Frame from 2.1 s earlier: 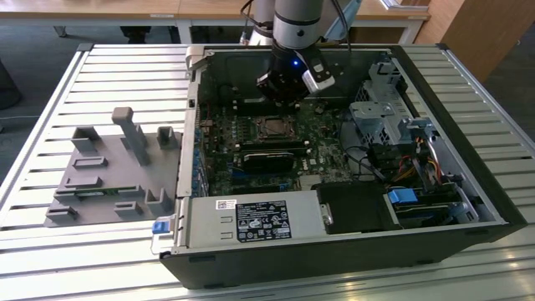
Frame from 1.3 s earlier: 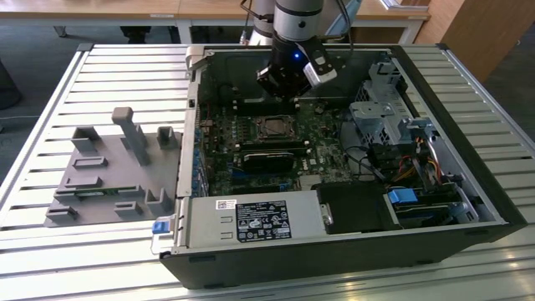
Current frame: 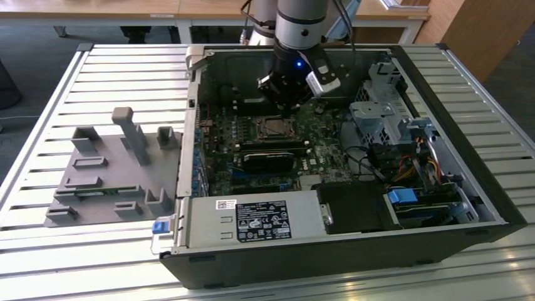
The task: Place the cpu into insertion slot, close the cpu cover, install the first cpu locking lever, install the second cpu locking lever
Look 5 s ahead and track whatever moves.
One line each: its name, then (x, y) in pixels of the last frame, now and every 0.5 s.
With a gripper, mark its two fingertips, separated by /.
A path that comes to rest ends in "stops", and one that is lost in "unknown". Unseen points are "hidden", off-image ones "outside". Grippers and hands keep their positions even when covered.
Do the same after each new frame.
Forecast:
gripper: (288, 130)/(288, 130) (288, 131)/(287, 131) (288, 134)/(288, 134) (289, 137)/(289, 138) (289, 138)/(289, 138) (290, 141)/(290, 141) (291, 144)/(290, 144) (289, 145)/(288, 145) (286, 146)/(286, 146) (282, 147)/(282, 147) (278, 148)/(278, 148)

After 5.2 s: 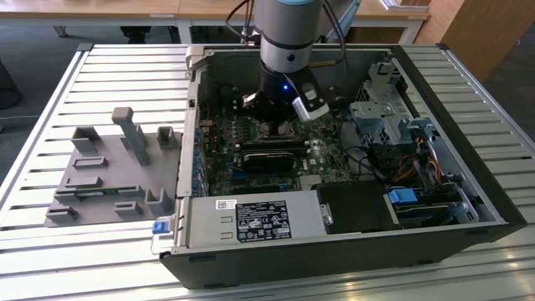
gripper: (277, 148)/(277, 148) (277, 149)/(277, 149) (276, 149)/(276, 149) (275, 150)/(275, 150) (274, 151)/(274, 151) (273, 151)/(272, 151) (272, 153)/(272, 153) (272, 154)/(271, 154) stops

